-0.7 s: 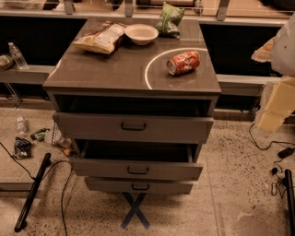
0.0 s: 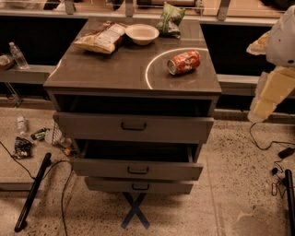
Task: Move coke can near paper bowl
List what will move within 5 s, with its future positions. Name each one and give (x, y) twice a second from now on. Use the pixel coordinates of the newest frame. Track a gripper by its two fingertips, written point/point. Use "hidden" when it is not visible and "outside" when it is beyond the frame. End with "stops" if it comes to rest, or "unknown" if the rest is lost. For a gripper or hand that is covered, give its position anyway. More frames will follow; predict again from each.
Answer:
red coke can: (183, 63) (183, 63) (183, 63) (183, 63) (183, 63) (183, 63) (183, 63) (183, 62) (182, 61) (180, 57) (177, 44)
robot gripper: (248, 50)/(254, 119) (228, 47)/(243, 102) (216, 41)/(234, 90) (208, 33)/(226, 81) (201, 25)/(218, 72) (190, 29)/(209, 73) (180, 33)/(201, 74) (173, 39)/(193, 74) (174, 52)/(183, 71) (169, 48)/(181, 66) (166, 36)/(178, 54)

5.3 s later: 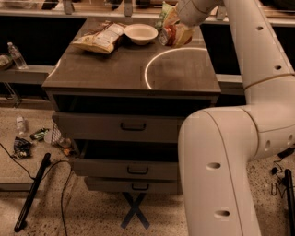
red coke can: (175, 35) (175, 36) (170, 37) (159, 43) (149, 45) (144, 40) (142, 36) (146, 41) (147, 43) (145, 46) (144, 47)
robot gripper: (164, 27)/(176, 47) (164, 26)/(174, 47) (159, 27)/(168, 49) (149, 33)/(158, 55) (139, 35)/(148, 56) (134, 30)/(143, 52) (132, 28)/(141, 48) (137, 32)/(143, 51) (139, 35)/(144, 54) (142, 17)/(149, 59) (146, 6)/(153, 57)

